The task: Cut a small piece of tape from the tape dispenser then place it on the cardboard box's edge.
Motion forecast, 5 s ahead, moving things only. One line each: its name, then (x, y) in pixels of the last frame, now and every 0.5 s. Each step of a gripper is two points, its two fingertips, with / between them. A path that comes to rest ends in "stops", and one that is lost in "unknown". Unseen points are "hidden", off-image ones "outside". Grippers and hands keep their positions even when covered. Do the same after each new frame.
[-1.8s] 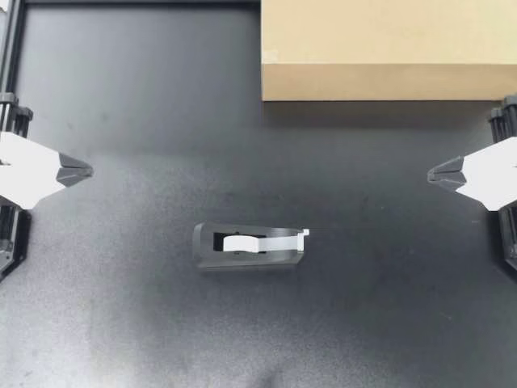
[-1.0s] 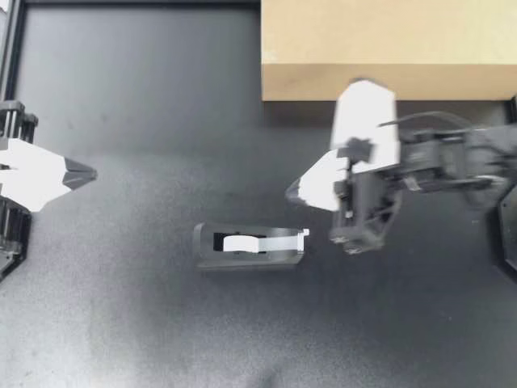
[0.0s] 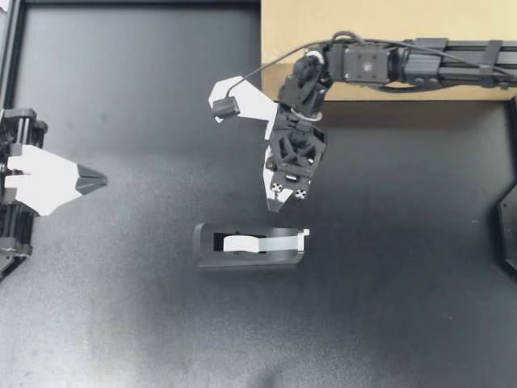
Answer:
small piece of white tape: (280, 243) (280, 243) (280, 243) (280, 243) (283, 243) (298, 243) (313, 243) (317, 242) (322, 241) (310, 216) (284, 196)
robot's left gripper: (92, 183)/(92, 183) (96, 185)/(96, 185) (96, 186)/(96, 186) (96, 186)/(96, 186) (96, 186)/(96, 186) (96, 185)/(96, 185) (96, 186)/(96, 186) (96, 185)/(96, 185) (109, 192)/(109, 192) (142, 179)/(140, 212) (202, 179)/(201, 216)
robot's right gripper: (274, 208)/(274, 205) (278, 227)/(281, 207) (281, 245)/(283, 226) (283, 248)/(285, 233) (286, 245)/(286, 241) (284, 245)/(284, 245) (310, 243)/(310, 243) (322, 242)/(323, 242) (321, 240)/(321, 240) (312, 215)/(312, 215) (290, 189)/(290, 189)

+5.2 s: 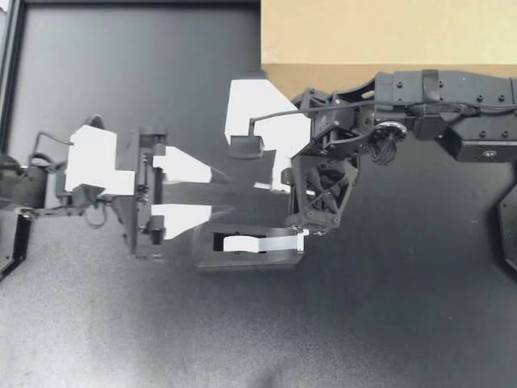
small piece of white tape: (273, 188) (257, 190) (256, 191) (255, 191) (255, 192) (261, 139) (266, 86) (268, 55) (266, 57) stops
robot's left gripper: (217, 180)/(217, 217) (235, 179)/(235, 216) (235, 187)/(236, 201) (236, 192)/(236, 195) (236, 192)/(236, 195) (235, 101)/(236, 103) (258, 68)/(259, 68) (255, 56)/(257, 56) (250, 59)/(252, 59) stops
robot's right gripper: (278, 186)/(278, 186) (262, 189)/(262, 189) (260, 189)/(260, 189) (260, 195)/(261, 184) (260, 200)/(263, 165) (292, 135)/(299, 101) (289, 68)/(293, 58) (281, 53)/(282, 50) (271, 56)/(272, 53) (272, 52)/(274, 50) (264, 47)/(266, 45)

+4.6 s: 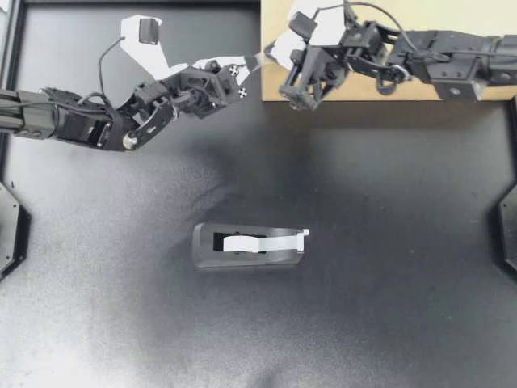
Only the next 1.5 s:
robot's left gripper: (249, 62)/(251, 62) (247, 63)/(252, 63) (235, 91)/(252, 97) (220, 140)/(229, 171)
robot's right gripper: (273, 53)/(274, 50) (265, 47)/(266, 45) (259, 23)/(260, 21) (276, 130)/(277, 127)

